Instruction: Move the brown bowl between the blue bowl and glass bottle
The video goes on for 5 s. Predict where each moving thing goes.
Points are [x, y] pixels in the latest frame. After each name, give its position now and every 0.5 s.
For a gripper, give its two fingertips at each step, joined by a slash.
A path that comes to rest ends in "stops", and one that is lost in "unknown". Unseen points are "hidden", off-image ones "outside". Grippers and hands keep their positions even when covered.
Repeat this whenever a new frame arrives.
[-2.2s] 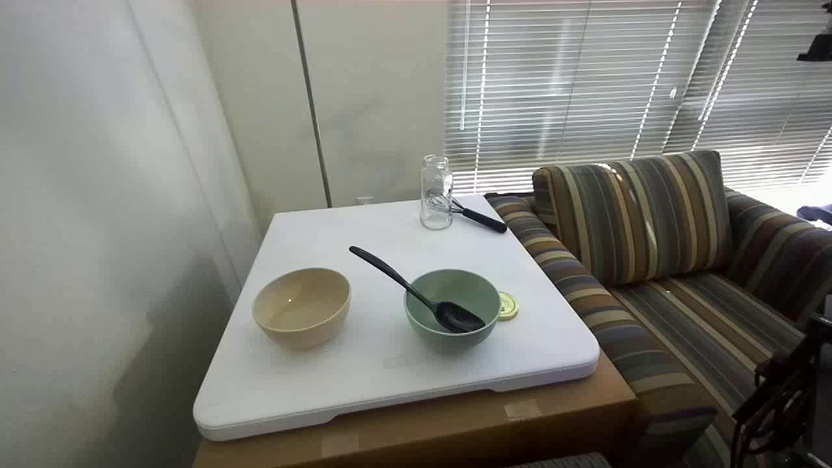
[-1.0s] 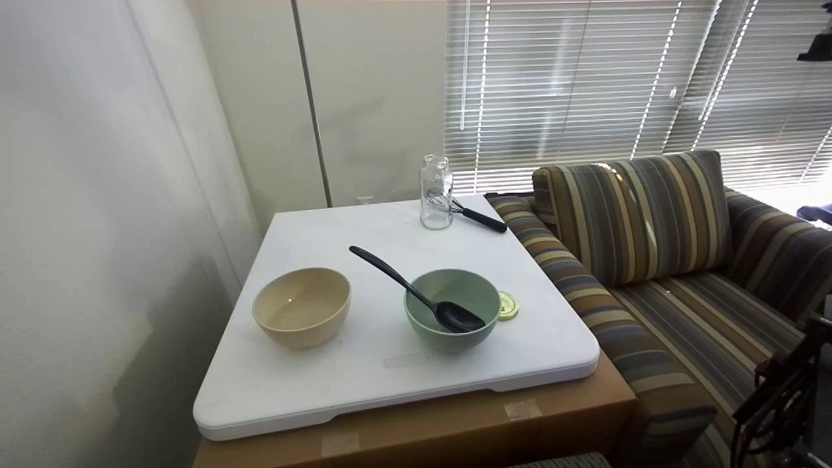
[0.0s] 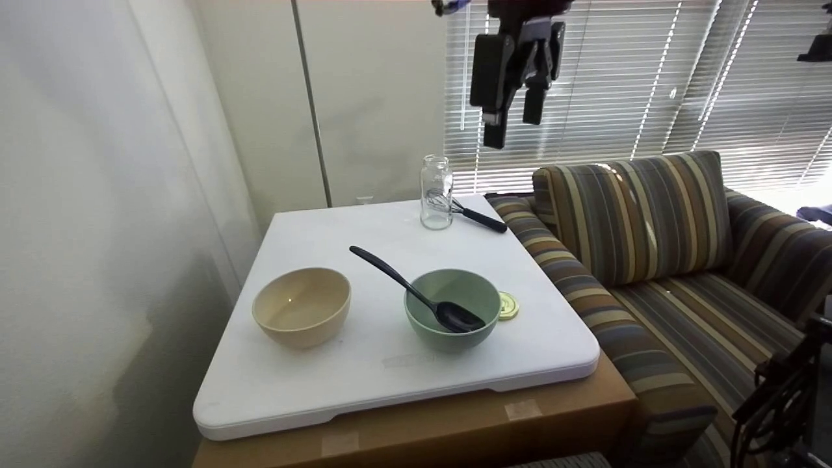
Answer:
gripper: [526, 119]/[493, 141] [466, 175]/[430, 203] [455, 179]/[418, 207] [411, 202]/[383, 232] [354, 258]/[338, 300] [314, 272]/[294, 315] [309, 284]/[286, 324] [295, 307]/[268, 352] [310, 316]/[289, 356] [300, 326]/[292, 342] [264, 313]/[264, 314]

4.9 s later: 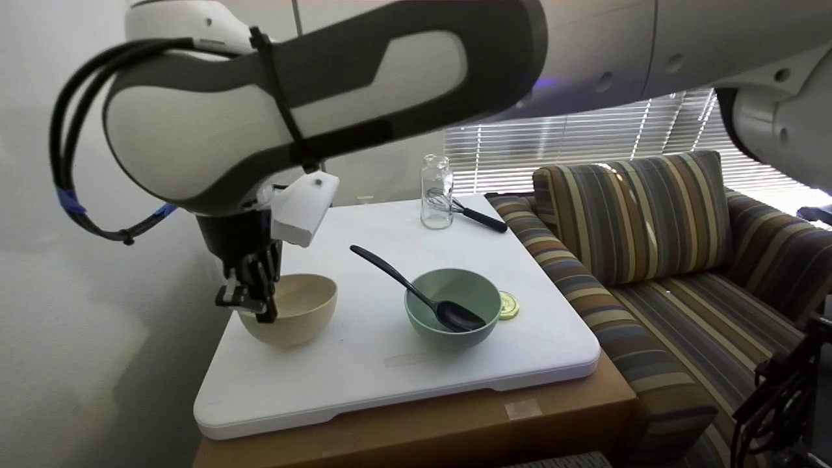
brown bowl: [286, 309] [292, 305] [299, 301] [303, 298] [307, 296] [313, 294] [317, 280] [322, 250] [332, 219] [358, 204] [376, 214]
gripper: [268, 316]/[267, 317] [262, 305]/[261, 307] [282, 316]/[281, 317] [295, 312]/[289, 328] [297, 313]/[293, 323] [299, 314]/[299, 316] [302, 300]/[301, 302] [304, 262]/[304, 263] [316, 226]/[315, 227] [341, 210]/[340, 211] [356, 218]/[355, 219]

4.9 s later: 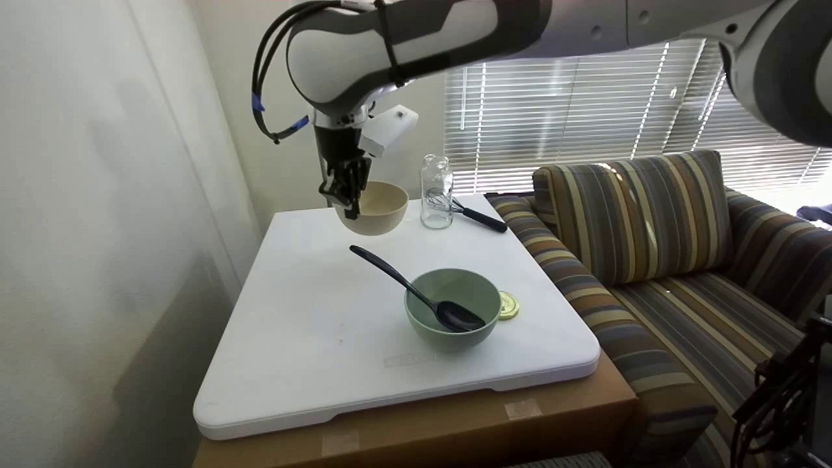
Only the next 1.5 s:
brown bowl: [372, 208] [387, 228] [393, 241] [393, 241]
gripper: [353, 215]/[352, 216] [366, 236]/[365, 237] [375, 244]/[371, 249] [371, 218]/[349, 235]

